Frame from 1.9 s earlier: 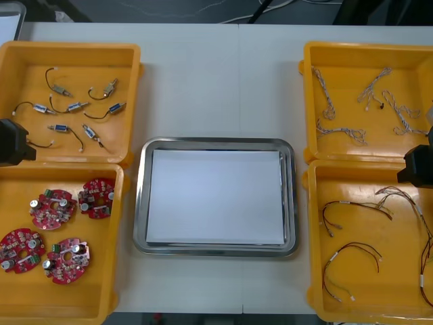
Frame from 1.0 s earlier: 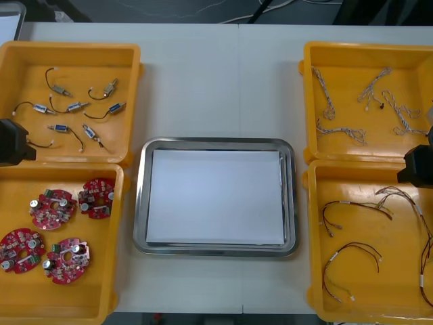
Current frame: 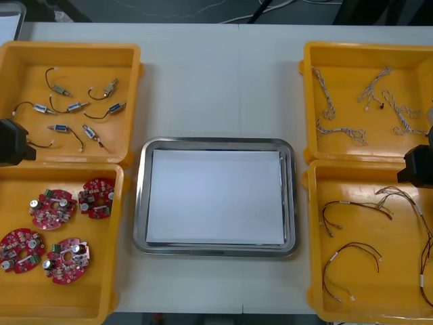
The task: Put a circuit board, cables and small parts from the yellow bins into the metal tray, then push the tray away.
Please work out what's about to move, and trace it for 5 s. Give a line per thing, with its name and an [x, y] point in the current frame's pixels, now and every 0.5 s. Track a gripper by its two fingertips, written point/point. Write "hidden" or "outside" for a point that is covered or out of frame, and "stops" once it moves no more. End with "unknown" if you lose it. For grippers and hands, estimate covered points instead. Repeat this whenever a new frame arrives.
left gripper: [27, 134]/[34, 156] [27, 134]/[34, 156] [27, 134]/[34, 156] [27, 135]/[34, 157] [28, 141]/[35, 162] [23, 155]/[31, 175] [10, 184]/[19, 201] [8, 205]/[18, 218] [5, 225]/[16, 235] [5, 245]/[16, 257] [7, 240]/[17, 254]
right gripper: [406, 158]/[399, 178] [406, 158]/[399, 178] [406, 158]/[399, 178] [406, 158]/[399, 178] [411, 162]/[405, 182] [429, 181]/[422, 200] [432, 209]/[427, 219] [432, 223]/[429, 230] outside [431, 237]/[422, 246] [429, 240]/[418, 251]

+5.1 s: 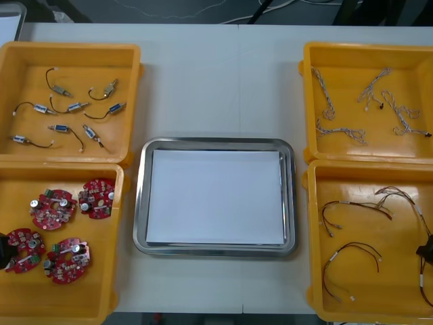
multicolored wire harness: [426, 269] [426, 269] [426, 269] [424, 260] [420, 238] [408, 231] [407, 230] [403, 231] stops
multicolored wire harness: [406, 205] [406, 205] [406, 205] [406, 204] [404, 198] [402, 195] stops
left gripper: [7, 238]/[17, 252] [12, 234]/[20, 248] [15, 230]/[24, 243] [16, 234]/[25, 247] [18, 238]/[28, 251] [26, 241]/[33, 253] [27, 248]/[35, 257] [27, 251]/[37, 262] stops
right gripper: [429, 240]/[417, 253] [426, 244]/[412, 259] [425, 250]/[417, 257] [420, 243]/[415, 247] [415, 222]/[410, 226] [398, 213]/[393, 217] [396, 213]/[392, 217] [394, 211]/[388, 221] [393, 215]/[387, 228] [391, 223]/[384, 237] [389, 224]/[381, 238]

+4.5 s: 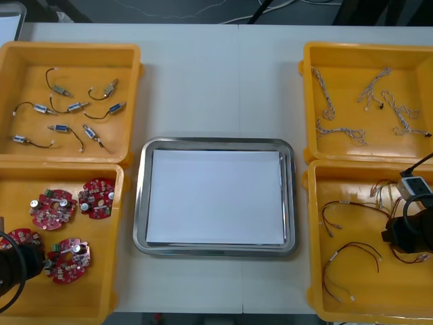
red circuit board: [20, 251] [20, 251] [20, 251] [20, 251] [19, 252] [18, 252] [22, 244] [41, 218] [61, 191] [85, 177] [116, 183]
multicolored wire harness: [403, 231] [403, 231] [403, 231] [403, 231] [402, 231] [404, 229] [421, 219] [408, 200] [396, 181] [386, 172] [379, 178]
left gripper: [26, 251]/[39, 261] [26, 251]/[39, 260] [26, 252]/[39, 260] [25, 252]/[39, 260] [24, 254]/[39, 260] [23, 254]/[39, 259] [26, 246]/[42, 251] [45, 219]/[60, 223] [64, 192]/[79, 195] [88, 178]/[103, 181] [119, 184]/[135, 187]
right gripper: [391, 223]/[384, 237] [389, 224]/[381, 238] [387, 226]/[379, 239] [386, 228]/[379, 240] [390, 231]/[386, 238] [395, 232]/[392, 237] [419, 225]/[417, 230] [405, 205]/[403, 210] [392, 185]/[390, 190] [381, 174]/[379, 180] [374, 179]/[372, 185]

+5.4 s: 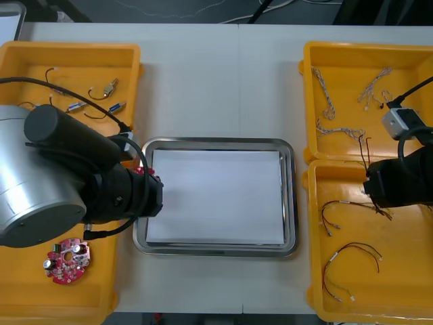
red circuit board: [141, 188] [166, 196] [172, 209] [173, 211] hidden hidden [173, 211] stops
multicolored wire harness: [373, 183] [372, 183] [372, 183] [372, 183] [372, 183] [372, 183] [369, 184] [346, 189] [302, 194] [276, 209] hidden
left gripper: [144, 189]/[160, 192] [169, 198]/[186, 202] [175, 211]/[191, 214] [175, 213]/[191, 216] [176, 211]/[193, 214] [176, 209]/[195, 213] [162, 182]/[177, 191] [116, 153]/[122, 172] [59, 154]/[68, 173] [37, 138]/[47, 156] [40, 115]/[46, 135]
right gripper: [369, 183]/[367, 188] [367, 183]/[365, 189] [367, 183]/[365, 189] [367, 183]/[365, 189] [367, 183]/[365, 189] [367, 183]/[365, 189] [364, 185]/[362, 190] [343, 191]/[341, 196] [300, 201]/[297, 206] [270, 219]/[267, 224] [253, 226]/[250, 232]

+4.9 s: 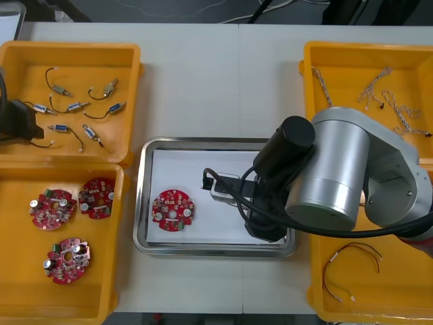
left gripper: [34, 115]/[42, 135] [67, 116]/[64, 134] [99, 118]/[85, 133] [99, 120]/[85, 135] [98, 123]/[85, 137] [98, 126]/[85, 138] [99, 129]/[86, 139] [99, 130]/[90, 136] [99, 131]/[92, 136] [96, 130]/[88, 134] [116, 140]/[109, 143]
right gripper: [254, 225]/[251, 231] [250, 229]/[248, 234] [246, 232]/[245, 238] [248, 220]/[245, 230] [250, 209]/[246, 223] [269, 174]/[263, 189] [292, 133]/[284, 149] [350, 115]/[341, 133] [392, 107]/[384, 125] [401, 111]/[393, 130] [380, 118]/[374, 134]

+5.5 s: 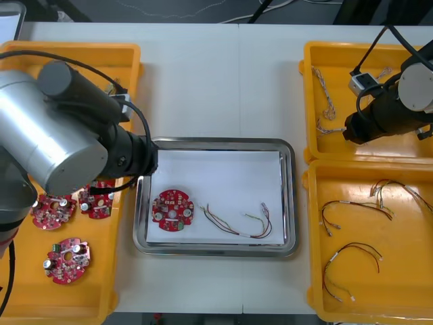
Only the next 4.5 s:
white twisted cable: [342, 133] [342, 133] [342, 133] [344, 128] [347, 125] [354, 126] [362, 127] [366, 128] stops
left gripper: [155, 158]/[148, 160] [176, 169]/[168, 168] [178, 173]/[170, 171] [175, 173]/[167, 170] [173, 171]/[165, 167] [170, 167]/[162, 160] [167, 162]/[160, 152] [147, 146]/[144, 129] [98, 127]/[74, 141] [65, 127]/[39, 142]
right gripper: [349, 123]/[345, 136] [351, 127]/[349, 140] [352, 129]/[351, 135] [355, 124]/[355, 129] [360, 119]/[359, 125] [368, 121]/[366, 129] [377, 122]/[373, 133] [381, 118]/[375, 129] [372, 119]/[367, 129] [373, 125]/[368, 136]

